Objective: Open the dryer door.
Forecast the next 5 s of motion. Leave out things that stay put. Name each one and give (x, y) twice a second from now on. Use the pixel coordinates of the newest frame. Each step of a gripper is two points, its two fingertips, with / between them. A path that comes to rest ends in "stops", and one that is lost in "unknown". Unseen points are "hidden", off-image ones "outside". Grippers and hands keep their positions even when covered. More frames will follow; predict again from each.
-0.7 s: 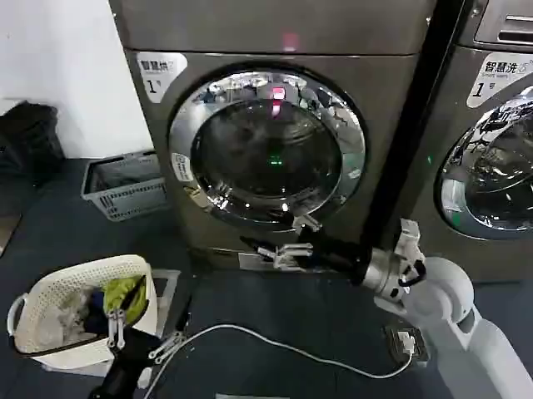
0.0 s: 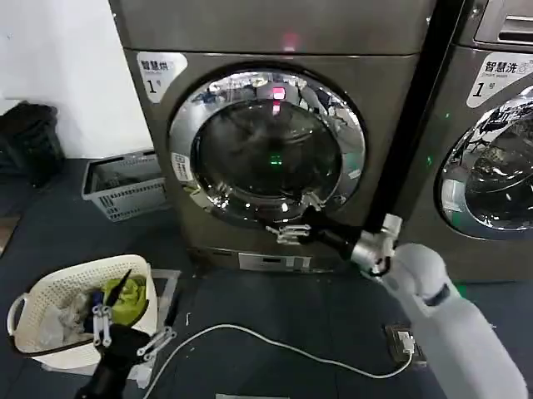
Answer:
round chrome-rimmed glass dryer door: (267, 150) (267, 150) (267, 150) (267, 150) (267, 150) (267, 150) (261, 153) (256, 166) (260, 188) (274, 203) (283, 210)
left gripper: (131, 269)/(180, 291) (131, 271)/(180, 294) (131, 273)/(181, 295) (131, 274)/(181, 296) (130, 275)/(180, 298) (129, 278)/(179, 301) (123, 276)/(174, 300) (69, 264)/(123, 281) (34, 237)/(90, 251) (81, 209)/(128, 230) (153, 202)/(191, 234)
right gripper: (257, 219)/(281, 192) (230, 211)/(256, 184) (210, 200)/(237, 175) (196, 188)/(224, 167) (182, 179)/(209, 162) (173, 181)/(200, 161) (156, 190)/(180, 164) (162, 230)/(178, 194) (196, 286)/(194, 228) (248, 301)/(241, 239) (381, 298)/(390, 255)

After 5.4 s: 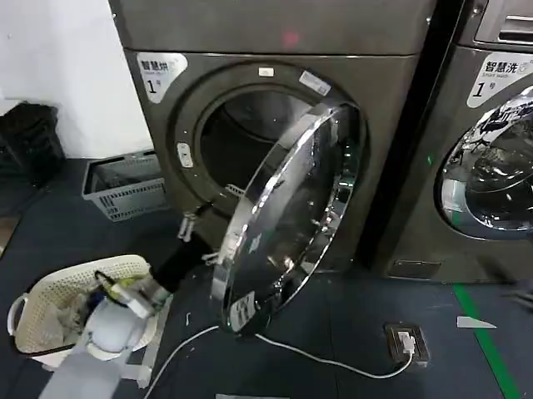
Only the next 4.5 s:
round chrome-rimmed glass dryer door: (289, 214) (306, 226) (433, 245) (465, 216) (463, 201) stops
left gripper: (214, 200)/(245, 241) (278, 204)/(300, 247) (366, 209)/(383, 262) (419, 212)/(436, 254) (406, 228)/(412, 268) (308, 251)/(297, 277) (211, 268)/(196, 283) (144, 277)/(132, 287) (139, 276)/(127, 286) (136, 275)/(123, 285)

